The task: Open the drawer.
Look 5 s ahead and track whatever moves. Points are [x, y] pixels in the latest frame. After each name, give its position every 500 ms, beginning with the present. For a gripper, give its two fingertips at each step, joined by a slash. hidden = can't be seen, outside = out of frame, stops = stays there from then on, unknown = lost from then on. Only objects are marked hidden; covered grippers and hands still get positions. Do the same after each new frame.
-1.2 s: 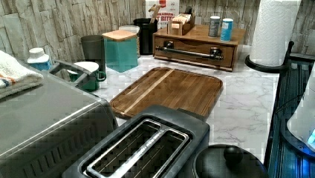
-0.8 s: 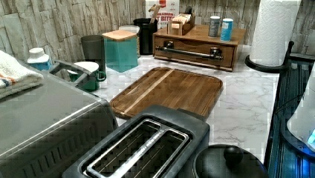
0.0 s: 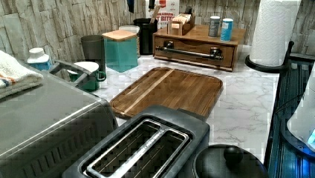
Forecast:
robot gripper: [132, 13]/[150, 9] [151, 22]/[166, 17] [166, 30]/[178, 23] [172, 33]/[183, 26] [174, 37]/[184, 30] [174, 41]/[185, 34] [174, 45]/[185, 37] [175, 55]/[186, 46] [179, 63]/[188, 53] [181, 65]/[190, 55] [179, 66]/[188, 56]

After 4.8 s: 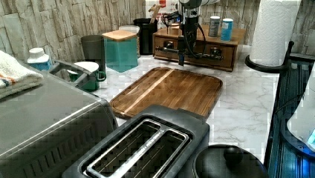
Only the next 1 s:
robot gripper: [181, 65]/[190, 55] [177, 67]/[186, 57] [171, 70]/[180, 60]

